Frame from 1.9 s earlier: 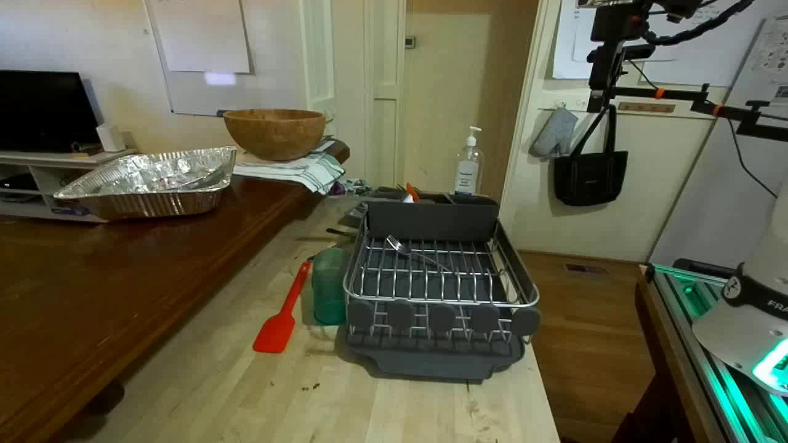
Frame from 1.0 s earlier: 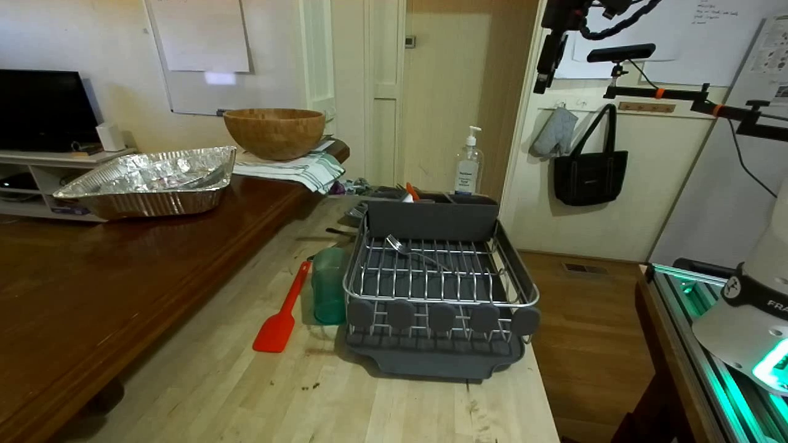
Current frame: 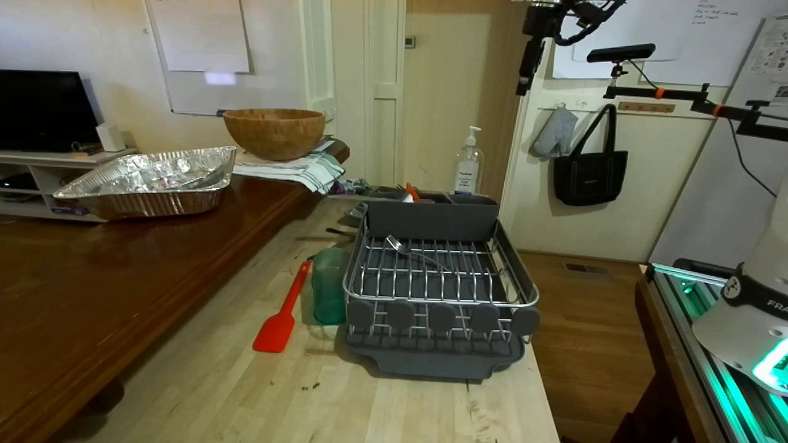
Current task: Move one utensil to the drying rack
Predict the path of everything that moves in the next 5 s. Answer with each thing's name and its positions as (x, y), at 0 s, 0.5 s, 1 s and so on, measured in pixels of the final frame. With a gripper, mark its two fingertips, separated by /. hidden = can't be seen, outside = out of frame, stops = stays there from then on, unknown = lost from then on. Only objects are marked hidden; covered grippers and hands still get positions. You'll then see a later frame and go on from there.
gripper: (525, 89)/(521, 96) (501, 101)/(503, 109) (477, 123)/(481, 132) (478, 121)/(481, 129) (475, 140)/(476, 149) (458, 183)/(453, 192) (447, 187)/(438, 197) (435, 192)/(427, 202) (427, 196)/(419, 206) (427, 196)/(419, 207) (423, 203)/(418, 210)

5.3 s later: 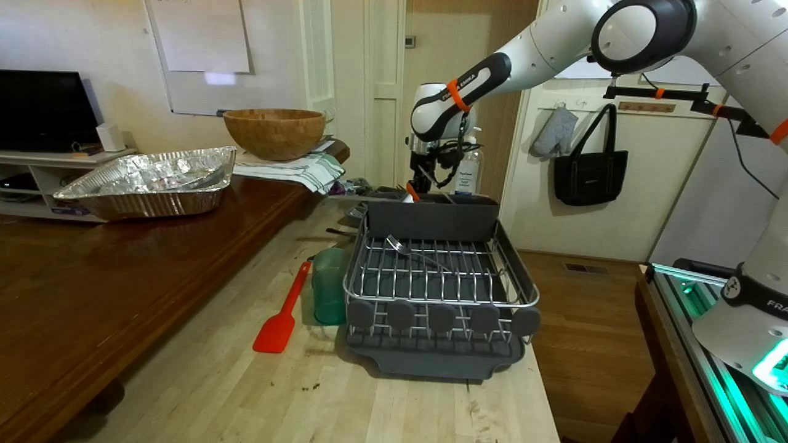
gripper: (422, 205)/(416, 210) (420, 208)/(413, 212) (419, 210)/(416, 211) (422, 207)/(419, 209) (415, 192)/(413, 193) (422, 181)/(421, 182) (431, 191)/(430, 192) (418, 203)/(414, 209) (411, 197)/(405, 205) (407, 200)/(401, 208) (403, 209)/(396, 217)

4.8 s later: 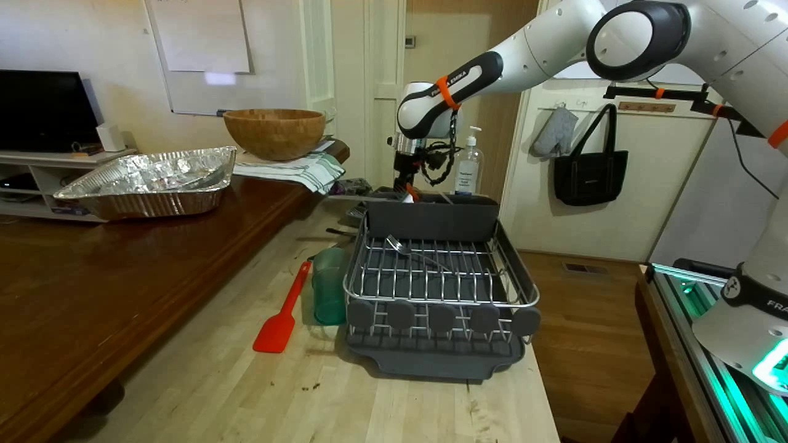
large metal spoon: (405, 207) (405, 207) (403, 206) (399, 199) (396, 185) (397, 166) (402, 150) (406, 130) (415, 115) (419, 113) (430, 110)
gripper: (404, 205)/(398, 213) (402, 214)/(396, 222) (400, 214)/(398, 217) (399, 210)/(398, 211) (394, 194)/(393, 195) (396, 176)/(396, 176) (398, 160)/(398, 160) (399, 137)/(399, 137) (407, 120)/(407, 121) (411, 120)/(411, 120) (418, 115)/(419, 116)

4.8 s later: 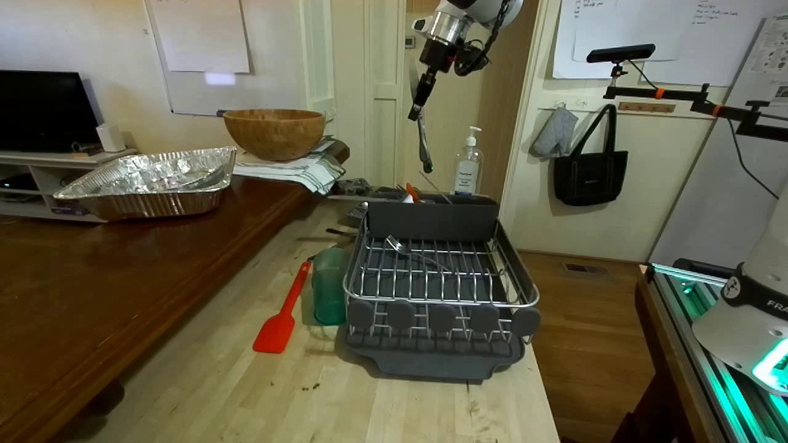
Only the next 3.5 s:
large metal spoon: (420, 114) (446, 104) (471, 103) (483, 115) (479, 131) (472, 146) (463, 166) (452, 191)
gripper: (412, 119)/(412, 120) (434, 109)/(435, 109) (463, 108)/(464, 109) (477, 121)/(479, 121) (470, 138)/(472, 139) (462, 150)/(463, 151) (457, 169)/(458, 170) (451, 168)/(456, 172)

